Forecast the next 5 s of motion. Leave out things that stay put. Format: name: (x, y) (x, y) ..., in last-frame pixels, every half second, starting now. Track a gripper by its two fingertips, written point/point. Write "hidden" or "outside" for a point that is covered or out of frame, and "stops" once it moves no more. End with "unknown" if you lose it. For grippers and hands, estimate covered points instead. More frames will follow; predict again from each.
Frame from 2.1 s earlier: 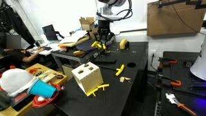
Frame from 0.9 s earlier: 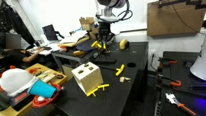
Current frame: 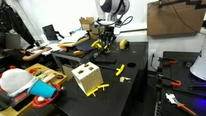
small yellow T-handle hex key: (107, 50) (108, 50) (109, 50) (110, 50) (110, 50) (109, 50) (109, 51) (109, 52) stops
gripper: (108, 47)/(106, 47) (110, 48)/(109, 47) (110, 47)/(108, 46) (111, 48)/(110, 47) (111, 48)/(109, 47) (111, 48)/(109, 47) (111, 49)/(109, 48) (110, 49)/(109, 49) (110, 50)/(109, 49) stops

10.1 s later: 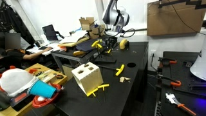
small yellow T-handle hex key: (110, 53) (110, 53) (112, 54) stops
gripper: (111, 52)/(109, 51) (111, 52)/(109, 51) (113, 54)/(111, 53) (118, 56)/(112, 54) (123, 56)/(114, 52) (118, 41)/(110, 35) (123, 35)/(113, 31) (124, 23)/(112, 22) (121, 9)/(110, 10) (114, 9)/(107, 11) (110, 9)/(105, 11)

